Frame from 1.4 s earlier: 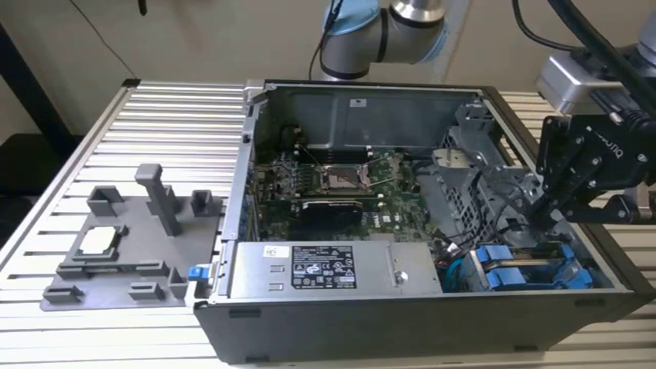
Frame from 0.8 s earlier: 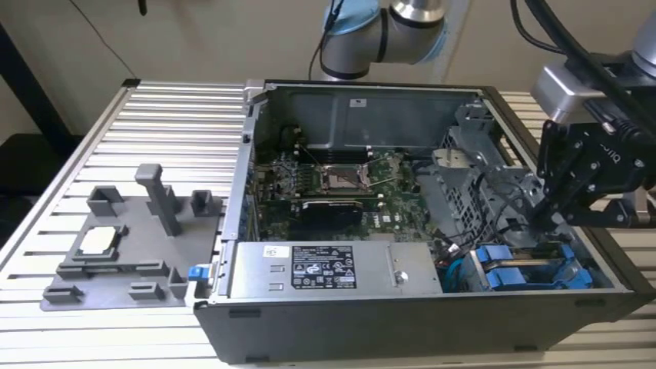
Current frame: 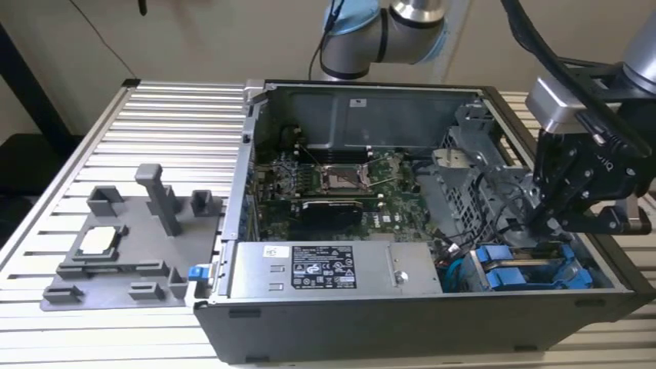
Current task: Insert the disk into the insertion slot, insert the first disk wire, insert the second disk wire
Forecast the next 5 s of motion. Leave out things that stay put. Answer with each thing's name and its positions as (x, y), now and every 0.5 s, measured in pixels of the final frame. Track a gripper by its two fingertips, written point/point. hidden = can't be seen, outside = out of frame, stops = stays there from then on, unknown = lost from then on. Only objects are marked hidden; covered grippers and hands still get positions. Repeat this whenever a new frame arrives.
gripper: (535, 227)/(537, 232) (533, 230)/(535, 235) (531, 233)/(533, 238) (530, 236)/(533, 241) (531, 237)/(534, 242) (530, 239)/(533, 243) stops

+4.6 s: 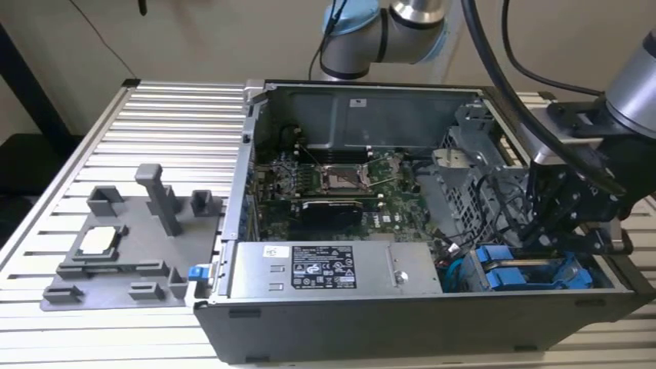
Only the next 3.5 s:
gripper: (528, 241)/(530, 246) (527, 243)/(530, 247) (526, 241)/(531, 249) (525, 237)/(533, 253) (526, 236)/(534, 252) (530, 231)/(538, 247) (537, 223)/(545, 238) (542, 217)/(551, 232)

